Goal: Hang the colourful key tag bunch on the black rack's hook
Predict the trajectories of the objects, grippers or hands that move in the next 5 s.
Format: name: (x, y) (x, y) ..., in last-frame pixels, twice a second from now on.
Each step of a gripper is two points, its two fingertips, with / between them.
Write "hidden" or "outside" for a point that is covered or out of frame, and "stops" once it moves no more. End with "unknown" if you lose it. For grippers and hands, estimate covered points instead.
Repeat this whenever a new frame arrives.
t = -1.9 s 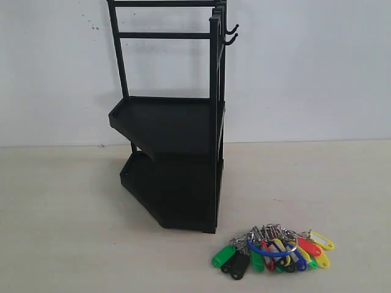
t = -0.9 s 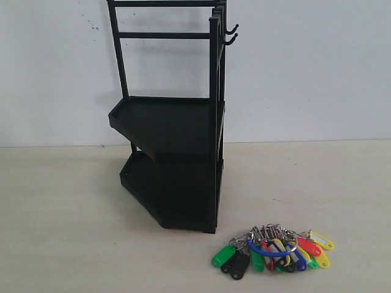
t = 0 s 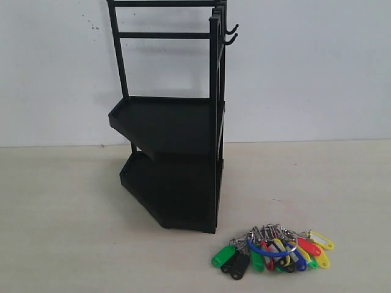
colourful key tag bunch: (273, 251) (273, 251) (273, 251) (273, 251) (274, 251) (278, 252) (285, 243) (332, 167) (354, 87) (343, 63) (334, 91)
robot's right gripper: outside (336, 210)/(336, 210) (294, 238)/(294, 232) (282, 260)/(280, 231) (273, 268)/(271, 240) (275, 261)/(275, 257) (281, 224)/(282, 221) (319, 140)/(321, 138) (387, 59)/(390, 58) outside (358, 25)/(361, 25)

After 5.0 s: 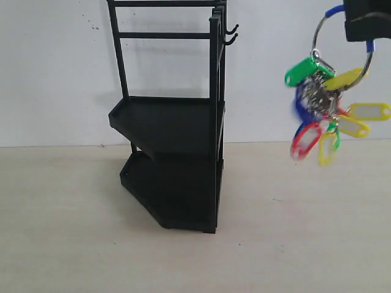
colourful key tag bunch: (334, 91) (323, 97) (303, 100) (277, 95) (261, 87) (251, 81) (232, 86) (224, 94) (228, 97) (229, 96) (228, 93)
robot's right gripper: (358, 25)/(361, 25) (346, 34)/(349, 33) (311, 52)/(314, 51) (304, 44)/(308, 44) (275, 30)/(278, 29) (255, 29)/(258, 29) (241, 33)/(244, 33) (222, 33)/(253, 35) (363, 34)/(363, 34) (389, 220)/(389, 220) outside

